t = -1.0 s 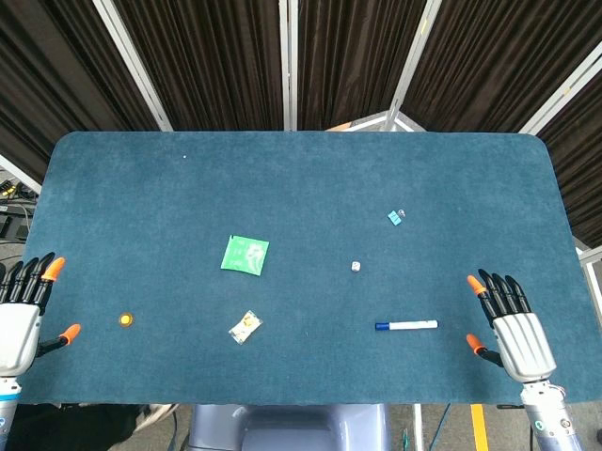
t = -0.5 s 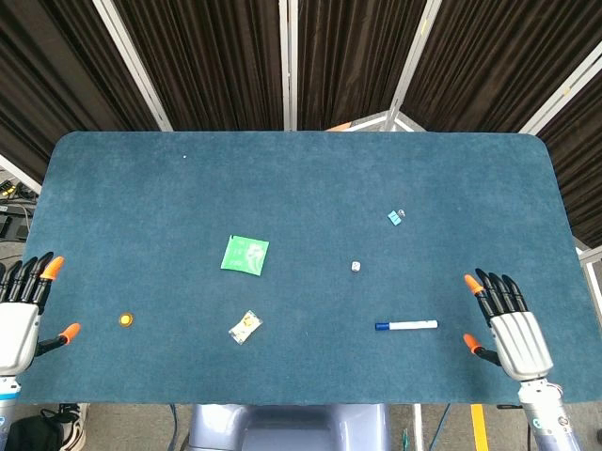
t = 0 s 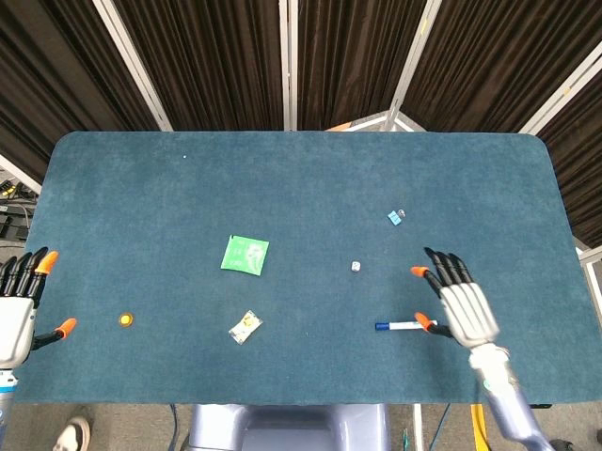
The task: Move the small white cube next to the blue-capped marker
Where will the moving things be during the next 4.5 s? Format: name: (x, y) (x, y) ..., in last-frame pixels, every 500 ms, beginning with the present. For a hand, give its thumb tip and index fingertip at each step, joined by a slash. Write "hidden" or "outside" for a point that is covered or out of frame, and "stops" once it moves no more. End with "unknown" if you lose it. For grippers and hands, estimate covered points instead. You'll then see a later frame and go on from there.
small white cube (die): (356, 267) (356, 267) (356, 267) (356, 267) (354, 266) (347, 264) (359, 258) (370, 273) (364, 330) (354, 327)
left robot hand: (74, 319)/(56, 252) (73, 319)/(55, 251) (76, 317)/(57, 249) (78, 316)/(61, 249) (80, 316)/(64, 249) (81, 316)/(65, 249) (82, 318)/(66, 251) (86, 320)/(71, 253) (88, 323)/(74, 256) (88, 323)/(77, 256)
right robot hand: (417, 314)/(412, 270) (362, 292)/(357, 261) (351, 285)/(348, 258) (349, 277)/(350, 258) (350, 272)/(351, 259) (344, 269)/(342, 259) (357, 264)/(355, 253) (378, 265)/(373, 235) (407, 280)/(404, 243) (456, 309)/(460, 256)

